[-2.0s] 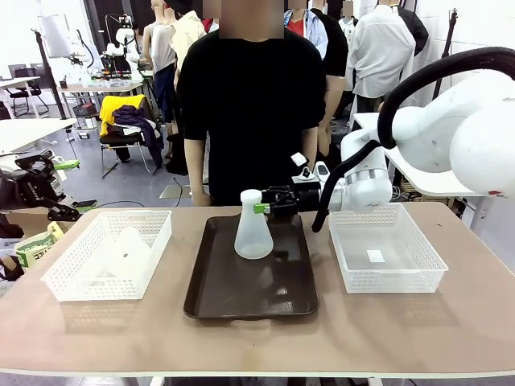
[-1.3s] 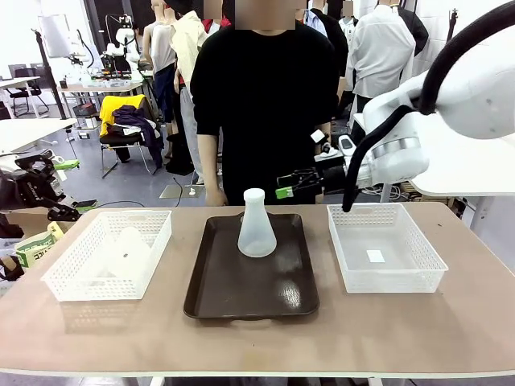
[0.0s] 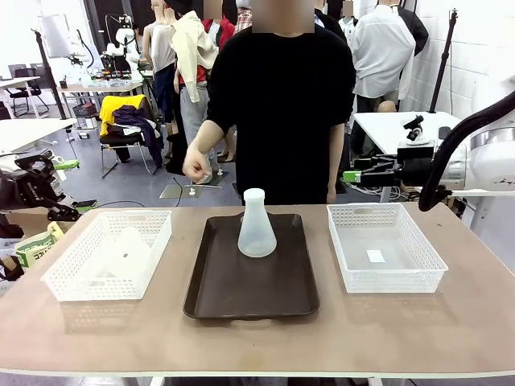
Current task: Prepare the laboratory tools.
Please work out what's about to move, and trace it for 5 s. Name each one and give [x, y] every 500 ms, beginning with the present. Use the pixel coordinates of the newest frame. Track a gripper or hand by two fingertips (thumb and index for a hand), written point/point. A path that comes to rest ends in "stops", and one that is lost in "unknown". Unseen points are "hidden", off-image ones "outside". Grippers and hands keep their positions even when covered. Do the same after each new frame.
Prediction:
hand on the left: [207, 173]/[199, 176] [193, 175]/[178, 183] [179, 178]/[158, 189] [167, 180]/[142, 195] [167, 181]/[143, 196] [169, 182]/[144, 197] [172, 182]/[147, 197] [174, 183]/[150, 197] [187, 186]/[165, 197] [207, 190]/[189, 197] [226, 194]/[213, 198]
robot's left gripper: [77, 167]/[94, 204] [77, 167]/[94, 204] [77, 167]/[94, 204] [77, 167]/[94, 203] [94, 153]/[98, 186] [126, 174]/[100, 197] [127, 209]/[91, 225] [136, 210]/[104, 225] [137, 223]/[105, 236] [143, 236]/[111, 247] [144, 237]/[112, 247]

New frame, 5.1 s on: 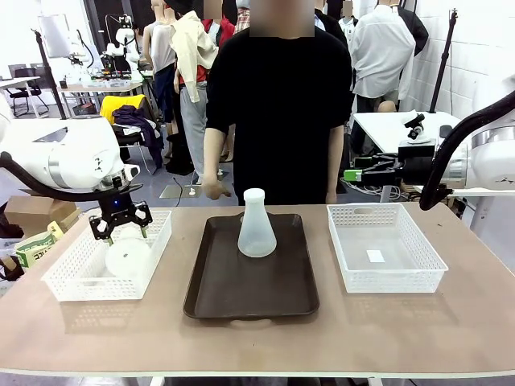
large translucent conical flask: [129, 253] [130, 253] [130, 253] [130, 253] [130, 253] [130, 253] [131, 245] [125, 229] [118, 215] [117, 217] [123, 215]
hand on the left: [230, 195]/[217, 198] [233, 200]/[224, 204] [236, 203]/[230, 209] [235, 203]/[229, 209] [234, 203]/[228, 209] [233, 203]/[228, 209] [235, 203]/[230, 209] [238, 203]/[232, 209] [240, 203]/[234, 209] [239, 201]/[233, 208] [235, 202]/[229, 208]
hand on the right: [327, 202]/[330, 210] [328, 202]/[331, 210] [328, 202]/[331, 210] [327, 202]/[331, 210] [327, 202]/[330, 210] [327, 202]/[330, 210] [329, 202]/[332, 210] [315, 187]/[314, 197] [297, 177]/[292, 192] [284, 195]/[281, 216] [283, 196]/[281, 219]
robot's left gripper: [143, 237]/[113, 247] [135, 239]/[116, 245] [134, 239]/[115, 245] [134, 239]/[115, 245] [134, 239]/[115, 245] [134, 239]/[115, 245] [136, 231]/[118, 237] [135, 207]/[116, 213] [136, 189]/[116, 195] stops

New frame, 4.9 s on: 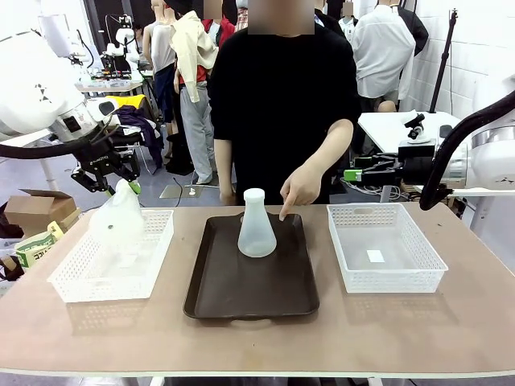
large translucent conical flask: [117, 217] [143, 205] [167, 198] [189, 200] [212, 202] [222, 219] [242, 239] [251, 244] [251, 248] [252, 251] [252, 253]
hand on the left: [236, 202]/[230, 208] [233, 202]/[227, 208] [230, 202]/[223, 208] [227, 202]/[221, 209] [224, 202]/[218, 209] [223, 202]/[218, 209] [224, 202]/[218, 209] [224, 201]/[219, 209] outside outside outside
hand on the right: [283, 196]/[281, 220] [284, 196]/[281, 219] [284, 195]/[282, 219] [285, 195]/[283, 219] [286, 195]/[283, 219] [289, 191]/[287, 213] [299, 187]/[300, 202] [306, 192]/[311, 201] outside outside outside
robot's left gripper: [136, 192]/[117, 199] [155, 184]/[137, 191] [199, 162]/[187, 169] [225, 168]/[218, 171] [224, 170]/[215, 175] [238, 193]/[232, 192] [255, 210]/[252, 202] [260, 226]/[259, 217] [259, 227]/[257, 216] [260, 232]/[258, 222] [258, 235]/[256, 222]

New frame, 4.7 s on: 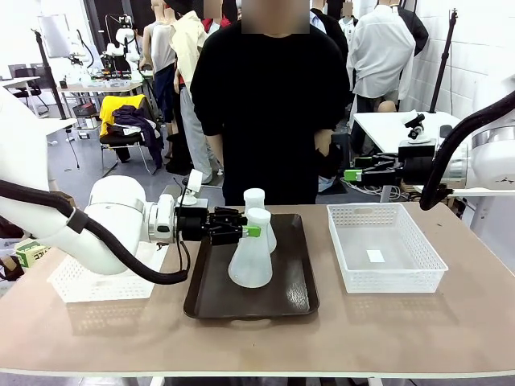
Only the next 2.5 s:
robot's left gripper: [260, 232]/[258, 222] [255, 241]/[253, 225] [251, 244]/[248, 225] stops

